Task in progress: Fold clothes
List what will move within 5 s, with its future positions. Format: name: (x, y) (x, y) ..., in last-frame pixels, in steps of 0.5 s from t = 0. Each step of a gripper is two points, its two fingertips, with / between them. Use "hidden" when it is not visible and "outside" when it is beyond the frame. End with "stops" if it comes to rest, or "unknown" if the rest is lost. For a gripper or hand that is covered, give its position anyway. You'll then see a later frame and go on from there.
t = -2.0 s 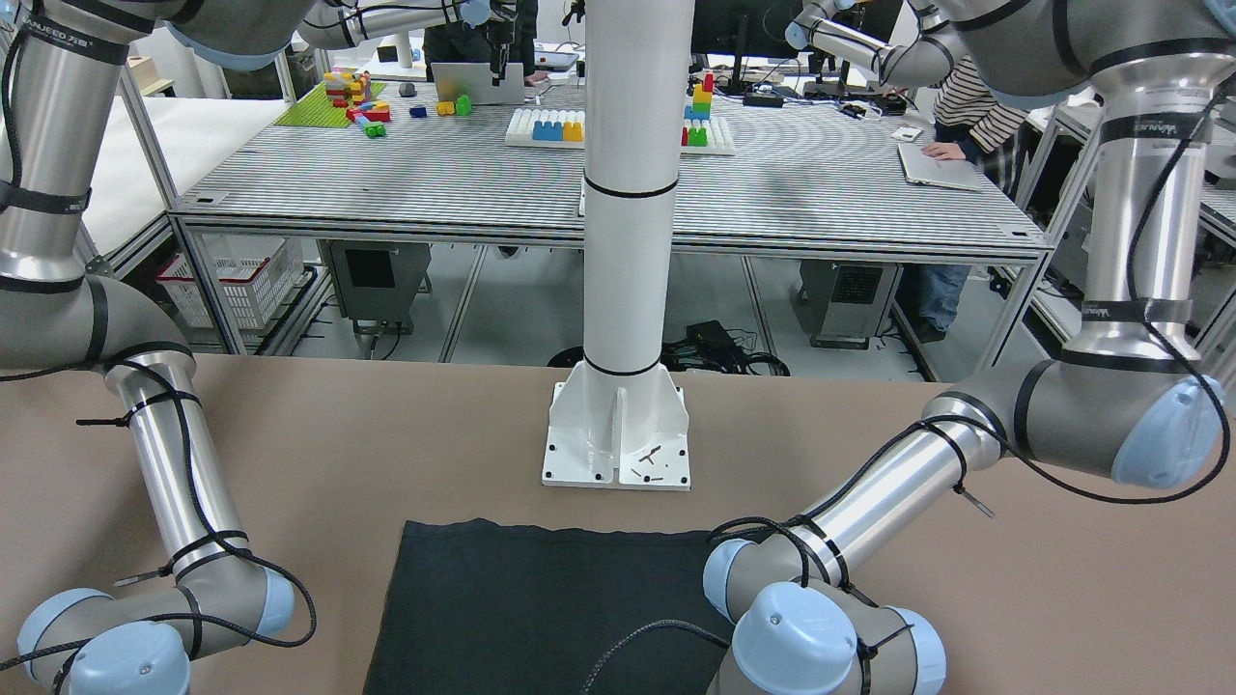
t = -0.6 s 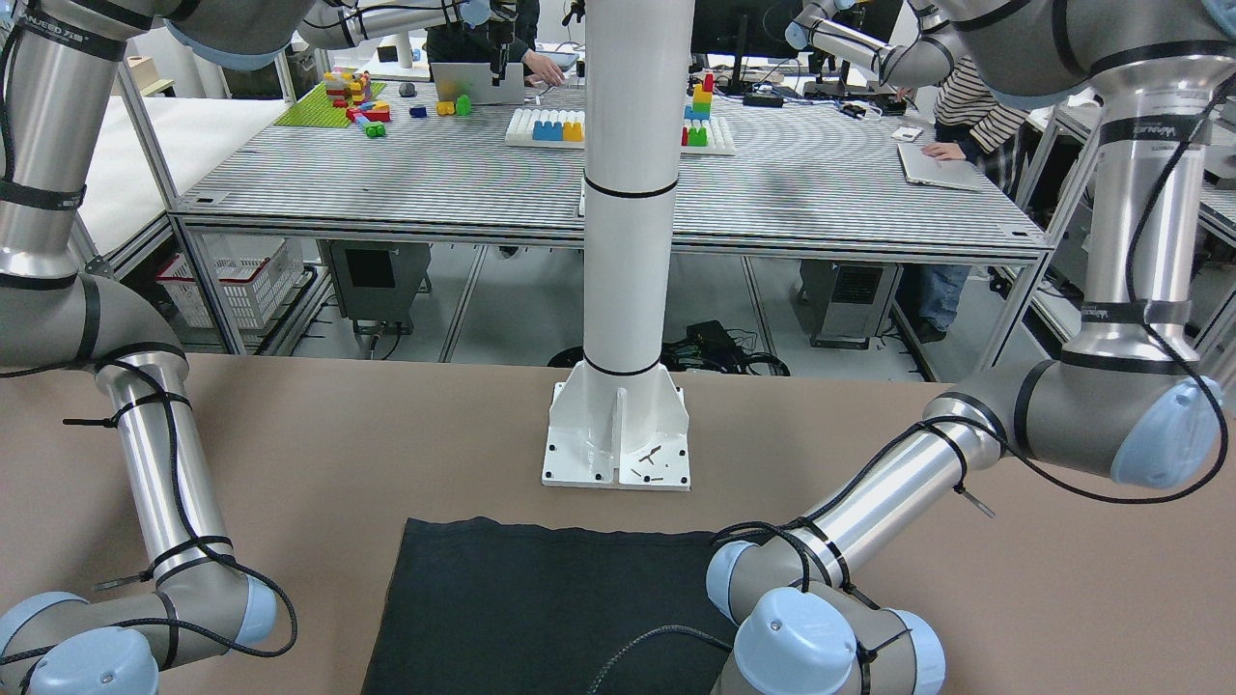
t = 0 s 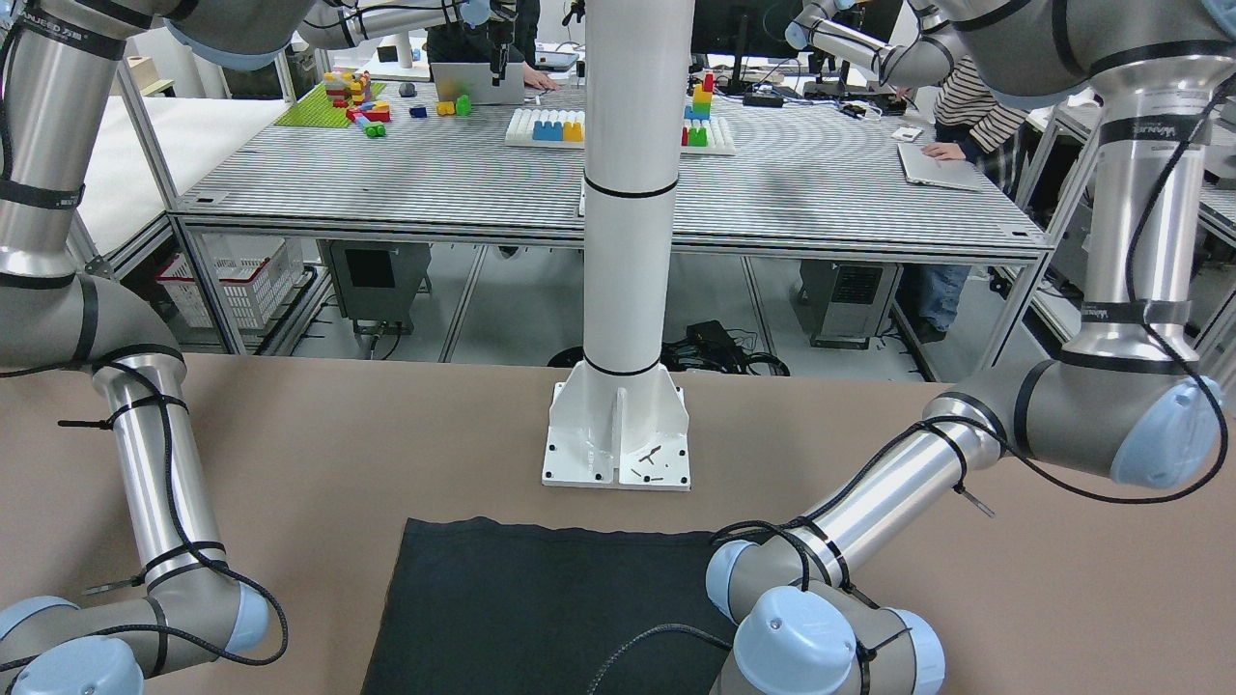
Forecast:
left gripper: outside outside outside outside outside outside outside (423, 693)/(496, 693) (439, 594)/(498, 601) (451, 516)/(498, 520) (427, 507)/(470, 509)
right gripper: outside outside outside outside outside outside outside (722, 693)/(796, 693) (727, 634)/(787, 646) (737, 541)/(784, 549) (754, 536)/(800, 544)

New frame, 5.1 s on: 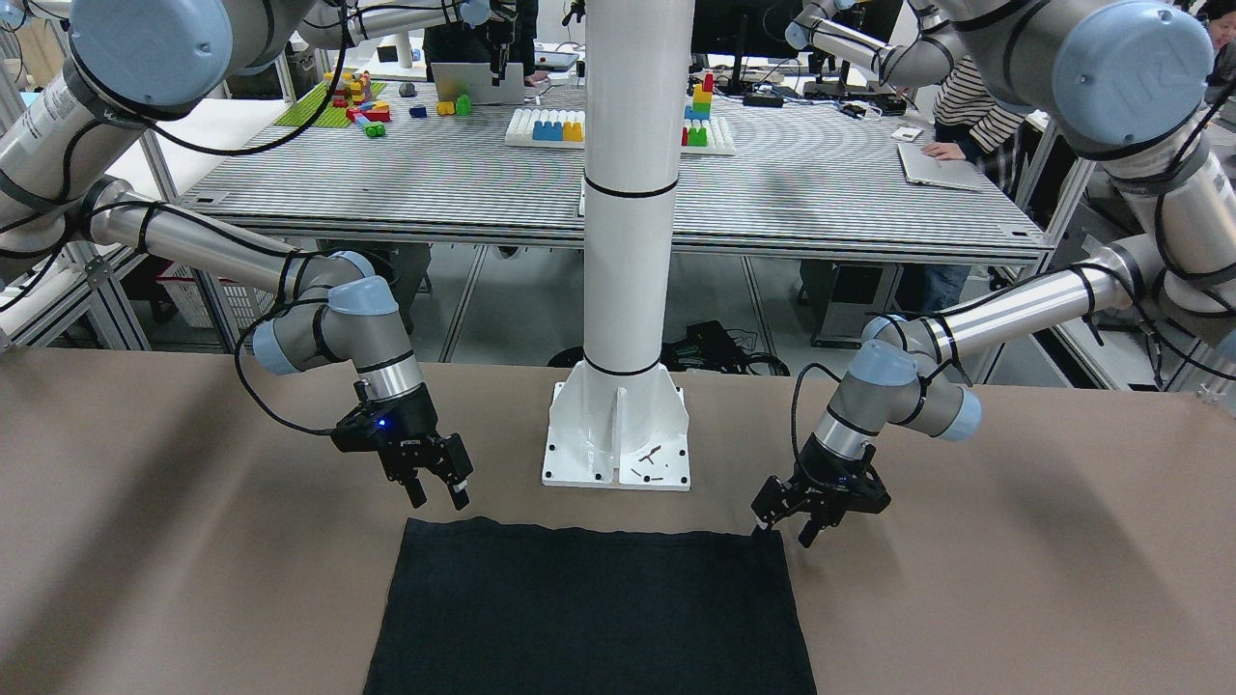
dark T-shirt: (591, 616) (591, 616) (591, 616) (591, 616) (591, 616) (591, 616) (592, 612) (597, 595) (602, 579) (606, 574) (610, 585)
left gripper: (419, 506)/(462, 508) (419, 506)/(462, 508) (418, 506)/(461, 508) (416, 509)/(455, 512) (414, 517)/(441, 519) (411, 525)/(427, 526) (412, 519)/(420, 519) (423, 475)/(431, 474) (434, 430)/(442, 429) (432, 423)/(440, 421) (409, 472)/(418, 469)
right gripper: (759, 537)/(805, 544) (753, 536)/(796, 541) (755, 535)/(785, 539) (767, 536)/(774, 538) (767, 536)/(774, 538) (767, 535)/(774, 537) (768, 522)/(775, 525) (771, 475)/(778, 478) (774, 428)/(781, 432) (786, 422)/(792, 426) (809, 478)/(816, 481)

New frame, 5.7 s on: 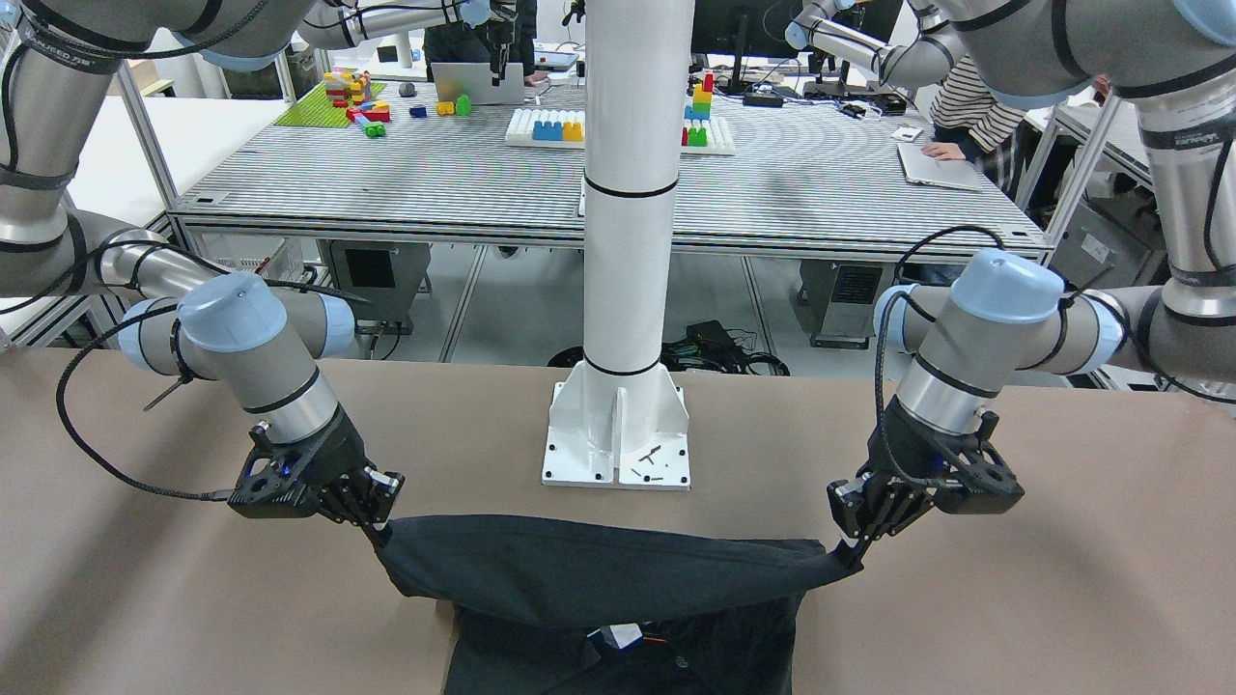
dark T-shirt: (616, 600) (616, 614) (618, 620) (622, 622) (622, 622) (622, 622) (622, 622) (621, 622) (615, 628) (608, 635) (593, 644)
left gripper: (377, 544)/(386, 541) (367, 636)/(378, 632) (346, 682)/(382, 680) (320, 691)/(392, 693) stops
right gripper: (844, 560)/(852, 564) (844, 651)/(853, 655) (845, 693)/(880, 693) (843, 688)/(916, 689) (824, 632)/(888, 644) (806, 585)/(863, 604) (793, 570)/(844, 586) (782, 560)/(827, 573) (815, 614)/(839, 622) (842, 660)/(850, 664) outside

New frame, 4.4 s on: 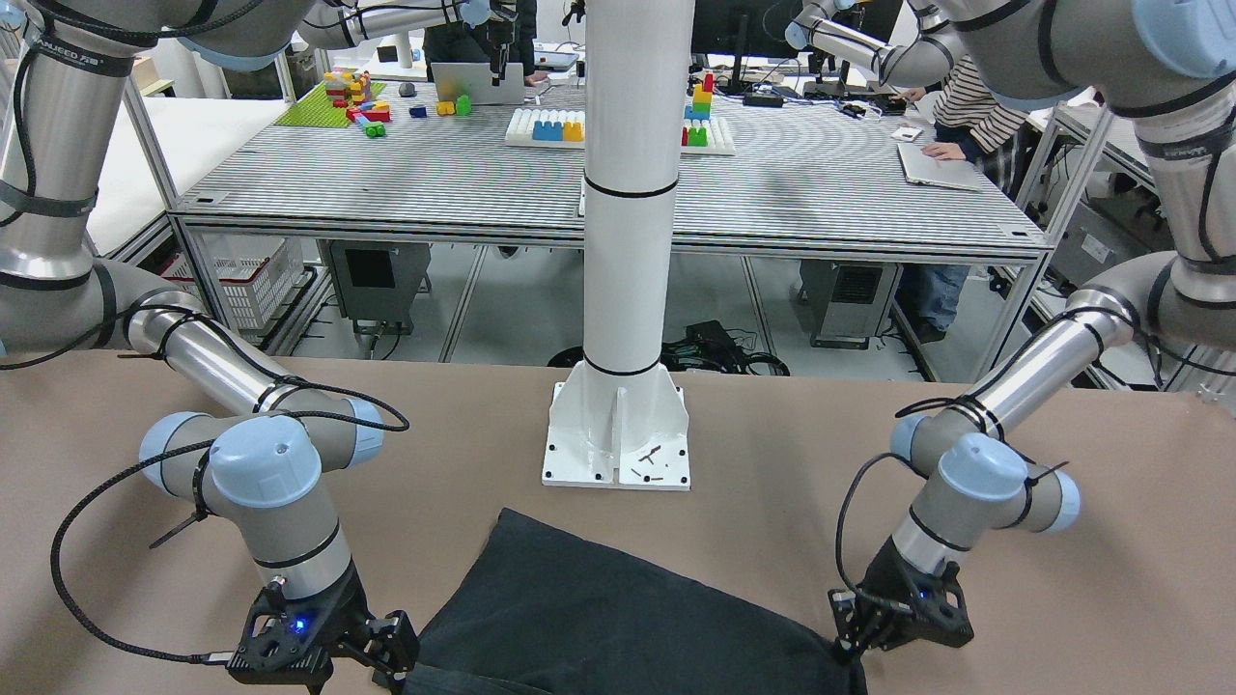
dark T-shirt: (610, 633) (595, 642) (582, 651) stops
left gripper: (315, 693)/(396, 693) (315, 693)/(396, 693) (317, 693)/(398, 693) (340, 693)/(420, 693) (359, 693)/(438, 693) outside outside outside outside outside (396, 693)/(477, 693)

